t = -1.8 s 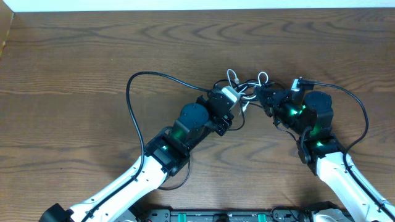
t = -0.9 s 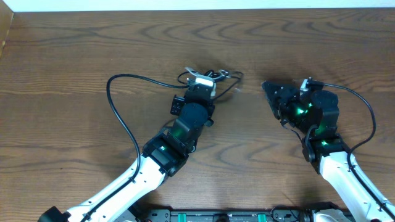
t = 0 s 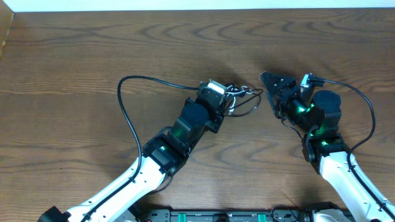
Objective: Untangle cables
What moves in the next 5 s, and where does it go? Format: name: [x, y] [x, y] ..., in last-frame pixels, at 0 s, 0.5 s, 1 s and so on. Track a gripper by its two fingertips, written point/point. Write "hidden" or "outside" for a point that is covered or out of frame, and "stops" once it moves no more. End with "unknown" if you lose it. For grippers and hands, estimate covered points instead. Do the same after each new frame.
white cable: [233, 94] [238, 96] [243, 98] [241, 93] [238, 88] [236, 83] [240, 83] [240, 81] [240, 82] [245, 88] [247, 90]
black cable: [216, 120] [218, 122] [219, 125] [218, 122] [217, 120] [216, 117] [221, 117] [219, 117] [220, 118] [224, 121] [225, 122]
robot's left gripper: [219, 93]/[220, 94] [225, 96]/[226, 96] [232, 97]/[233, 98] [237, 90]/[238, 90] [231, 80]/[233, 80] [237, 82]/[238, 83] [250, 90]/[251, 92] [241, 82]/[243, 83] [247, 87]/[248, 88] [261, 101]/[262, 102] [260, 102]/[261, 104]
robot's right gripper: [263, 75]/[267, 91] [263, 75]/[266, 91] [263, 75]/[266, 91] [263, 76]/[266, 91] [256, 74]/[259, 89] [249, 75]/[252, 89] [253, 83]/[253, 83] [252, 77]/[254, 89] [247, 79]/[245, 90] [248, 82]/[246, 90] [248, 83]/[245, 90]

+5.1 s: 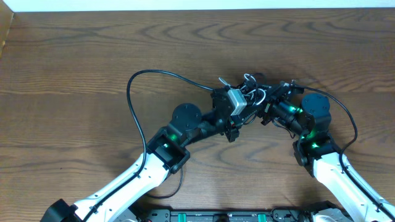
white cable: [248, 91] [249, 92] [238, 87] [227, 82] [216, 76] [210, 72] [223, 71] [228, 73] [232, 76] [237, 83] [239, 91]
black cable: [225, 122] [225, 123] [224, 119] [222, 116] [221, 113] [208, 113] [215, 114] [219, 114] [221, 117] [223, 122] [223, 129]
robot's left gripper: [261, 104]/[262, 105] [261, 105]/[262, 106] [259, 102]/[260, 103] [204, 70]/[205, 70] [193, 68]/[194, 69] [201, 68]/[202, 68] [225, 69]/[226, 70] [225, 69]/[226, 70] [233, 75]/[234, 75] [241, 84]/[242, 85] [241, 89]/[242, 90]
robot's right gripper: [247, 84]/[245, 90] [246, 84]/[242, 94] [245, 88]/[245, 88] [255, 86]/[255, 86] [273, 88]/[273, 88] [286, 82]/[284, 102] [269, 80]/[269, 97] [238, 92]/[248, 95] [223, 98]/[239, 95] [224, 104]/[243, 104] [226, 114]/[247, 113]

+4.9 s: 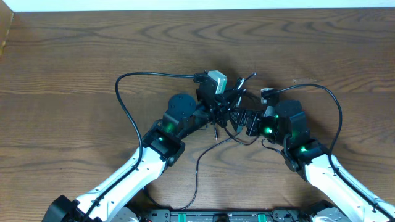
white cable: [239, 91] [239, 93] [225, 93] [208, 92] [189, 89] [173, 89] [159, 81] [192, 84] [224, 95] [241, 101] [231, 90]
black cable: [223, 129] [221, 129] [233, 123] [243, 114] [245, 106] [242, 111] [205, 114] [217, 117] [237, 129] [249, 136] [245, 130]
robot's left gripper: [242, 89]/[242, 90] [242, 89]/[243, 90] [213, 88]/[214, 88] [182, 84]/[183, 84] [165, 82]/[166, 82] [138, 84]/[139, 84] [141, 78]/[142, 77] [188, 76]/[188, 76] [225, 94]/[226, 94] [242, 103]/[243, 104] [234, 88]/[235, 89]
robot's right gripper: [227, 112]/[247, 113] [237, 115]/[237, 115] [256, 105]/[256, 105] [317, 98]/[317, 98] [351, 104]/[351, 104] outside [379, 110]/[382, 118] [290, 98]/[305, 89] [248, 119]/[257, 98] [254, 110]/[254, 109] [249, 118]/[256, 103]

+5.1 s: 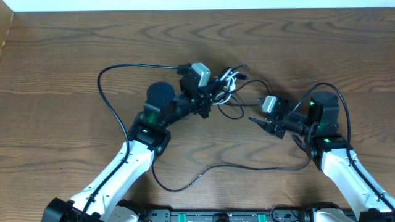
white cable: [226, 86] [241, 107] [226, 99] [196, 98] [185, 94] [186, 94] [208, 111] [224, 121] stops
black cable: [244, 128] [249, 139] [251, 144] [253, 138] [259, 135] [266, 130] [275, 126] [279, 125] stops
robot's left gripper: [224, 80]/[225, 81] [239, 104]/[239, 105] [215, 87]/[216, 87] [167, 91]/[168, 91] [168, 92]/[169, 92] [166, 92]/[169, 92] [136, 93]/[143, 92] [156, 94]/[162, 94] [180, 99]/[185, 101] [182, 106]/[188, 108] [181, 108]/[187, 110]
robot's right gripper: [250, 117]/[257, 101] [252, 112]/[261, 90] [262, 111]/[262, 111] [316, 96]/[316, 96] [348, 99]/[348, 99] [374, 109]/[374, 109] [391, 119]/[391, 119] [361, 96]/[386, 112] [290, 95]/[313, 97] [234, 120]/[252, 110] [225, 132]/[246, 124]

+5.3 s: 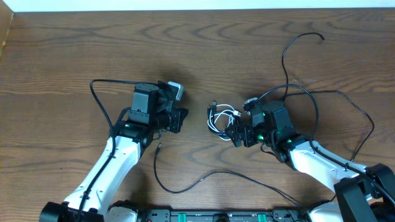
white cable: [224, 121] [224, 121] [219, 126] [241, 83] [238, 102] [233, 115] [230, 121] [231, 123] [229, 121] [225, 103] [226, 91]
black cable: [279, 126] [279, 126] [275, 125] [279, 117] [273, 121] [270, 125] [268, 128] [268, 128] [268, 126] [264, 115] [261, 111]
robot's left gripper: [181, 108]/[187, 110] [182, 108]/[187, 110] [182, 108]/[187, 110] [197, 105]/[200, 107] [200, 89]/[201, 90] [206, 92]/[209, 100] [216, 106]/[218, 118] [226, 118]/[226, 122] [225, 115]/[226, 117] [215, 96]/[216, 97] [210, 79]/[211, 79]
robot's right gripper: [226, 130]/[245, 123] [224, 128]/[238, 121] [231, 124]/[231, 124] [253, 84]/[253, 84] [252, 103]/[252, 103] [249, 114]/[249, 114] [245, 121]/[245, 121] [245, 121]/[245, 121] [244, 126]/[248, 104] [256, 99]/[273, 94] [254, 104]/[267, 106]

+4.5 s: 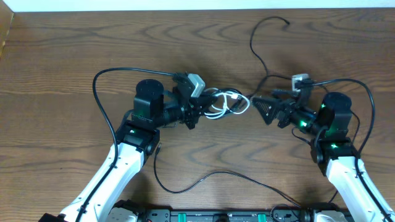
white cable: [225, 103] [226, 91] [231, 87] [234, 87] [235, 88] [242, 94] [248, 99] [248, 107] [252, 115] [251, 104] [240, 103]
robot's left gripper: [215, 96]/[216, 97] [210, 79]/[211, 79] [219, 84]/[220, 84] [219, 81]/[219, 81] [220, 82]/[220, 82] [229, 89]/[230, 89] [236, 94]/[236, 95] [236, 96]/[237, 97] [233, 90]/[233, 90] [227, 97]/[228, 97] [220, 96]/[221, 96]
robot's right gripper: [256, 99]/[273, 94] [254, 104]/[267, 106] [241, 102]/[251, 101] [243, 101]/[253, 103] [243, 100]/[253, 100] [243, 99]/[253, 99] [244, 99]/[245, 99] [247, 110]/[247, 110] [260, 115]/[260, 115] [258, 106]/[258, 106] [245, 102]/[245, 102]

